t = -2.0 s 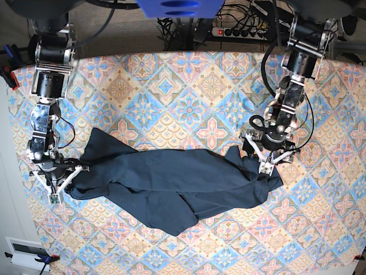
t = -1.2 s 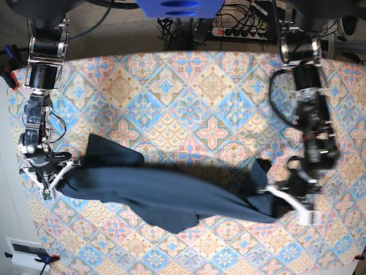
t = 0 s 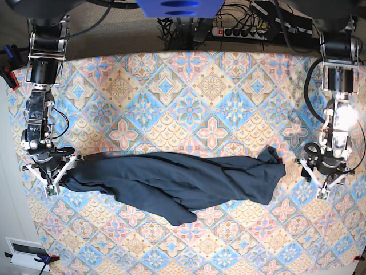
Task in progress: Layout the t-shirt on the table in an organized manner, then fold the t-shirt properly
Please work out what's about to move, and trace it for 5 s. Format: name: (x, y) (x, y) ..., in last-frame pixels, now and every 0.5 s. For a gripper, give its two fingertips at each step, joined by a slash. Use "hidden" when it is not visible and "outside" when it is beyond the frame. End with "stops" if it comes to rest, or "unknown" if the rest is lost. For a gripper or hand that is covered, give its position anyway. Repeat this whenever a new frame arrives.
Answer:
dark blue t-shirt: (177, 182) (177, 182) (177, 182) (176, 182) (176, 181) (179, 170) (188, 151) (193, 138) (192, 136) (192, 136) (197, 143)
robot's left gripper: (323, 181)/(307, 177) (285, 152)/(269, 148) (290, 179)/(275, 183) (255, 178)/(255, 178) (272, 212)/(271, 212) (253, 141)/(252, 141) (223, 65)/(222, 65) (221, 47)/(220, 46) (261, 99)/(246, 90) (294, 137)/(283, 144) (260, 144)/(251, 151)

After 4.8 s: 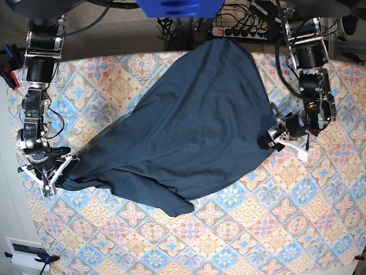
dark blue t-shirt: (192, 136) (205, 154) (218, 172) (220, 172) (220, 172) (220, 172) (220, 172) (216, 174) (217, 172) (216, 170) (216, 169)
robot's left gripper: (268, 139)/(258, 146) (280, 193)/(280, 193) (308, 218)/(303, 221) (316, 184)/(289, 191) (322, 109)/(299, 118) (306, 112)/(285, 122) (272, 116)/(265, 118) (312, 134)/(312, 134) (307, 129)/(307, 129) (308, 130)/(307, 130) (308, 134)/(308, 134)
robot's right gripper: (58, 174)/(56, 174) (58, 174)/(56, 175) (77, 179)/(75, 179) (85, 181)/(83, 181) (87, 175)/(85, 175) (88, 170)/(87, 171) (88, 172)/(87, 173) (87, 167)/(86, 167) (92, 164)/(79, 168) (93, 132)/(80, 139) (114, 115)/(101, 122)

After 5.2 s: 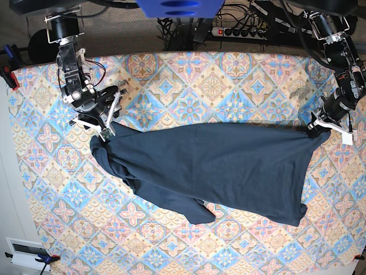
dark blue t-shirt: (216, 169) (216, 169) (214, 170) (210, 167) (207, 165) (207, 164) (207, 163) (207, 163) (208, 163) (208, 162) (210, 158)
robot's left gripper: (309, 135)/(308, 135) (309, 135)/(308, 135) (308, 135)/(308, 135) (305, 137)/(304, 137) (304, 135)/(304, 135) (295, 135)/(295, 135) (322, 132)/(305, 140) (313, 98)/(294, 107) (311, 120)/(296, 132) (298, 143)/(297, 144) (295, 118)/(294, 118)
robot's right gripper: (114, 110)/(102, 116) (128, 121)/(116, 127) (105, 126)/(104, 127) (82, 114)/(82, 115) (84, 135)/(80, 138) (87, 122)/(74, 129) (104, 111)/(92, 119) stops

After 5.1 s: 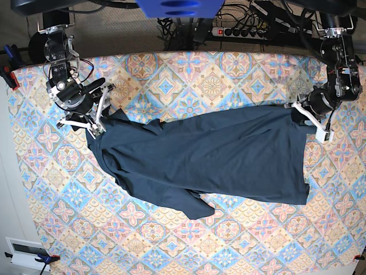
robot's left gripper: (294, 117)/(293, 117) (296, 107)/(284, 106) (311, 101)/(298, 105) (305, 114)/(298, 123) (296, 121)/(289, 130) (298, 128)/(290, 136) (293, 125)/(285, 133) (293, 119)/(283, 125) (293, 113)/(285, 121) (276, 125)/(274, 128) (284, 120)/(283, 121)

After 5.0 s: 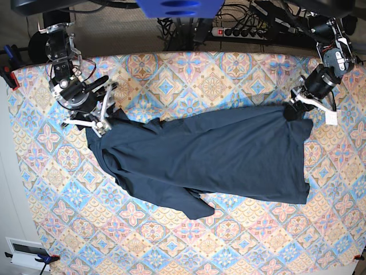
dark blue t-shirt: (210, 156) (210, 154) (210, 152) (210, 152) (207, 150) (195, 143) (192, 140) (192, 139) (192, 139) (191, 144) (186, 186)
robot's left gripper: (285, 119)/(285, 119) (288, 104)/(287, 104) (287, 104)/(287, 104) (287, 104)/(287, 104) (293, 112)/(292, 112) (301, 116)/(301, 116) (300, 112)/(300, 112) (300, 110)/(299, 110) (300, 110)/(299, 111) (305, 126)/(304, 126) (303, 206)/(302, 206)
robot's right gripper: (108, 111)/(95, 119) (107, 119)/(94, 124) (95, 128)/(83, 130) (95, 117)/(83, 118) (84, 129)/(83, 129) (67, 123)/(66, 123) (83, 114)/(79, 113) (90, 90)/(83, 87) (115, 86)/(108, 85) (88, 100)/(87, 100) (73, 175)/(73, 175)

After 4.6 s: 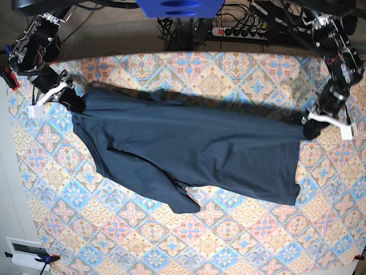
dark blue t-shirt: (190, 147) (185, 196) (179, 245) (176, 238) (174, 194) (173, 155) (172, 147) (168, 152) (167, 156) stops
robot's left gripper: (307, 140)/(306, 140) (296, 219)/(296, 219) outside (286, 246)/(286, 246) (276, 143)/(276, 143) (285, 105)/(285, 105) (287, 109)/(286, 109) (287, 144)/(287, 144) (283, 155)/(283, 155) (268, 151)/(268, 151) (285, 144)/(275, 150)
robot's right gripper: (84, 105)/(83, 105) (77, 195)/(76, 195) outside (46, 223)/(45, 223) (58, 151)/(57, 151) (60, 97)/(59, 98) (62, 81)/(61, 82) (61, 89)/(60, 89) (68, 101)/(67, 101) (64, 114)/(64, 114) (64, 109)/(54, 109)

